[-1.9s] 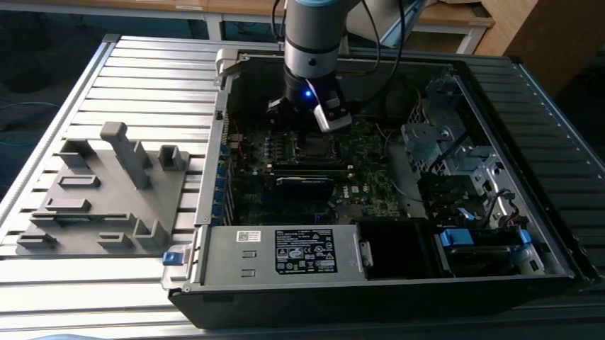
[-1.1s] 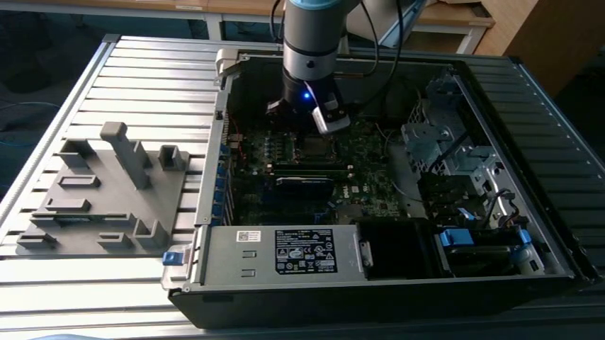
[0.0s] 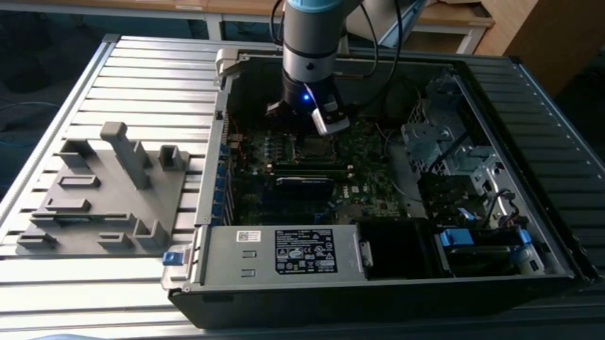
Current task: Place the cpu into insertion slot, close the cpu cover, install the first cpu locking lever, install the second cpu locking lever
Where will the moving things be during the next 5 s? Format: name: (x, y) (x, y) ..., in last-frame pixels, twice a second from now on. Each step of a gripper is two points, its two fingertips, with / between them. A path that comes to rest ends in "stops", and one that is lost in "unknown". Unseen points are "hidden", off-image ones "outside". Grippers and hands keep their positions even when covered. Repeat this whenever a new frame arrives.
gripper: (302, 147)/(301, 147) (301, 147)/(301, 147) (302, 147)/(301, 147) (302, 147)/(301, 147) (302, 146)/(301, 146) (302, 143)/(302, 143) (302, 141)/(302, 141) (302, 141)/(302, 141) (306, 141)/(306, 141) (312, 141)/(312, 141) (316, 141)/(316, 141)

